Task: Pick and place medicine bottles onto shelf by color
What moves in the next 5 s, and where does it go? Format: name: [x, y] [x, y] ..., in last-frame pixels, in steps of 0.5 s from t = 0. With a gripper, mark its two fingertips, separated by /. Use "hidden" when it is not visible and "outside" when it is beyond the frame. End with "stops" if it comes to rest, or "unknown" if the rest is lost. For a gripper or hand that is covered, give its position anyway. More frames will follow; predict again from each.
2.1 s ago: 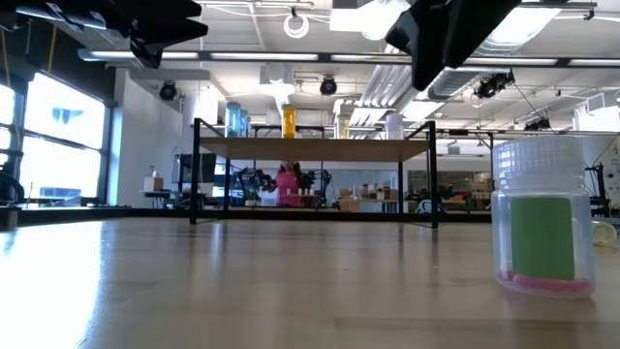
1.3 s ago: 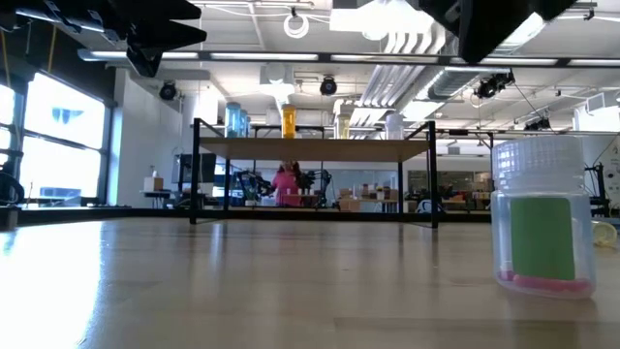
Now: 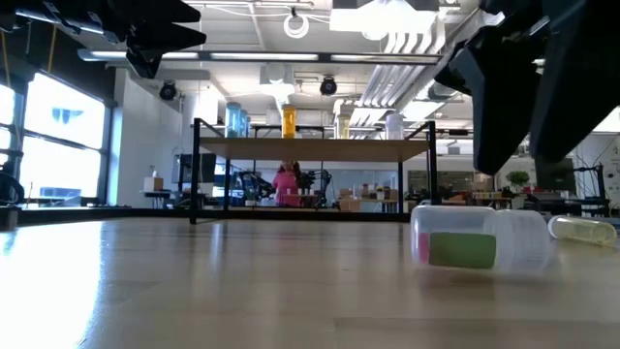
clear pill bottle with green label: [481, 238] [469, 238] [456, 237] [442, 235] [430, 234] [413, 232] [341, 170] [257, 93] [254, 75] [274, 86] [264, 76]
robot's left gripper: [206, 36]/[201, 17] [206, 37]/[201, 18] [205, 38]/[200, 19] [203, 47]/[198, 30] [203, 47]/[198, 30] [201, 43]/[193, 25] [196, 41]/[187, 16] [189, 76]/[182, 35] [216, 76]/[209, 27] [234, 84]/[234, 27] [232, 104]/[236, 47]
robot's right gripper: [537, 163]/[488, 174] [517, 252]/[486, 241] [501, 262]/[480, 252] [491, 261]/[468, 249] [464, 257]/[457, 250] [460, 254]/[454, 250] [377, 187]/[372, 190] [296, 119]/[290, 123] [289, 92]/[281, 97] [315, 107]/[304, 111] [303, 100]/[293, 105]

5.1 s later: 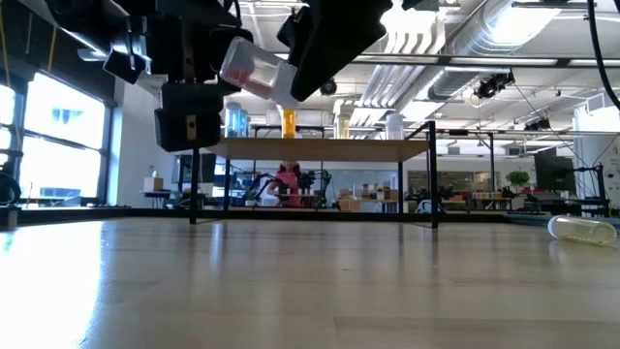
clear pill bottle with green label: [261, 73] [243, 64] [248, 69] [263, 60] [276, 70] [301, 62] [307, 53] [305, 48] [303, 30] [302, 21] [303, 25]
robot's left gripper: [236, 90]/[237, 31] [235, 88]/[237, 29] [236, 87]/[236, 43] [249, 86]/[243, 43] [265, 95]/[257, 58] [306, 81]/[302, 61] [310, 63]/[315, 54] [301, 62]/[309, 62] [302, 49]/[310, 49] [301, 38]/[310, 38] [301, 42]/[310, 43]
robot's right gripper: [301, 99]/[290, 104] [282, 88]/[274, 96] [286, 91]/[277, 99] [301, 60]/[293, 74] [298, 47]/[293, 63] outside/[294, 10] outside [308, 5]/[307, 20] [320, 13]/[315, 28] [310, 7]/[306, 22] [310, 12]/[308, 20]

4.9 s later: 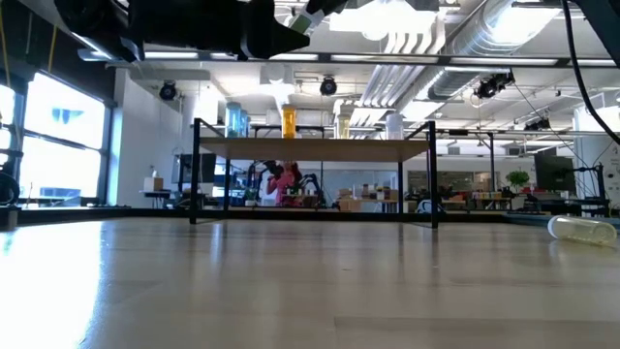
clear pill bottle with green label: [302, 24] [304, 28] [339, 66] [372, 91] [395, 115] [403, 125] stops
robot's left gripper: [301, 42]/[310, 43] [300, 48]/[311, 49] [287, 58]/[302, 61] [277, 63]/[291, 71] [284, 72]/[296, 79] [283, 73]/[295, 80] [283, 74]/[295, 81] [283, 74]/[295, 81] [283, 75]/[294, 82] [281, 77]/[293, 84] [276, 92]/[287, 99]
robot's right gripper: [310, 12]/[308, 20] [311, 18]/[309, 26] [342, 53]/[341, 58] [373, 79]/[372, 83] [401, 106]/[402, 109] [402, 117]/[403, 120] [396, 118]/[398, 121] [401, 119]/[403, 122] [405, 118]/[407, 121] [406, 107]/[408, 110] [416, 79]/[420, 85]

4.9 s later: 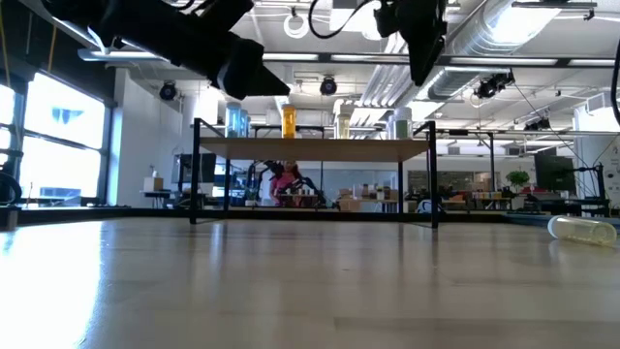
pale yellow vial with white cap: [582, 231] [582, 231] [582, 231] [582, 231] [582, 231] [582, 231] [581, 230] [541, 215] [452, 143] [386, 39] [377, 1]
robot's left gripper: [278, 84]/[290, 91] [272, 102]/[281, 110] [268, 85]/[277, 95] [266, 69]/[275, 75] [265, 70]/[275, 74] [265, 72]/[276, 73] [264, 72]/[276, 72] [278, 74]/[286, 64] [292, 71]/[296, 48] [301, 57]/[305, 32] [327, 35]/[328, 3]
robot's right gripper: [414, 82]/[418, 88] [418, 66]/[421, 71] [419, 51]/[422, 54] [498, 108]/[499, 105] [557, 158]/[574, 159] [571, 213]/[597, 214] [581, 244]/[605, 246] [576, 240]/[585, 241] [445, 163]/[449, 170] [387, 57]/[386, 67] [374, 6]/[373, 15]

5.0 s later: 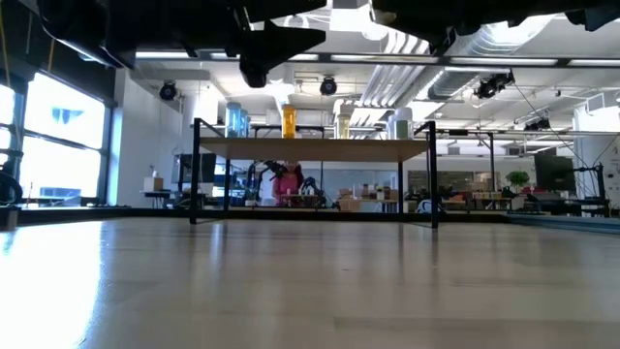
pale yellow vial with white cap: [377, 1] [360, 10] [357, 8] [354, 8] [353, 9] [353, 15] [349, 46] [342, 77] [340, 87] stops
robot's left gripper: [327, 35]/[328, 3] [357, 40]/[360, 6] [357, 31]/outside [362, 10]/outside [364, 20]/outside [365, 14]/outside [364, 32]/[367, 21] [348, 87]/[353, 83] stops
robot's right gripper: [374, 6]/[373, 15] [352, 26]/[350, 34] [354, 20]/[351, 30] [350, 21]/[347, 32] [352, 17]/[348, 28] [351, 19]/[348, 30] [354, 28]/[348, 50] [363, 39]/[363, 55] [333, 20]/[335, 35] [329, 54]/[328, 68] [334, 64]/[333, 76]

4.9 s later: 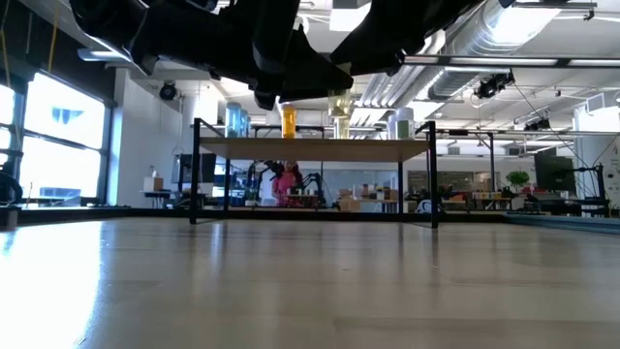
pale yellow vial with white cap: [339, 87] [339, 87] [339, 87] [333, 82] [339, 68] [348, 53] [346, 85] [343, 115] [344, 123] stops
robot's left gripper: [348, 89]/[353, 85] [348, 90]/[353, 85] [346, 93]/[354, 86] [333, 74]/[343, 64] [290, 58]/[296, 51] [254, 86]/[256, 78] [247, 113]/[248, 101] [248, 111]/[248, 98] [248, 111]/[248, 98] [248, 111]/[248, 98] [247, 104]/[246, 91]
robot's right gripper: [333, 62]/[332, 75] [334, 67]/[333, 74] [334, 68]/[334, 75] [327, 63]/[328, 69] [334, 48]/[336, 53] [342, 37]/[346, 41] [339, 75]/[343, 78] [337, 110]/[342, 112] [338, 115]/[343, 117] [337, 113]/[347, 117] [349, 82]/[358, 89]

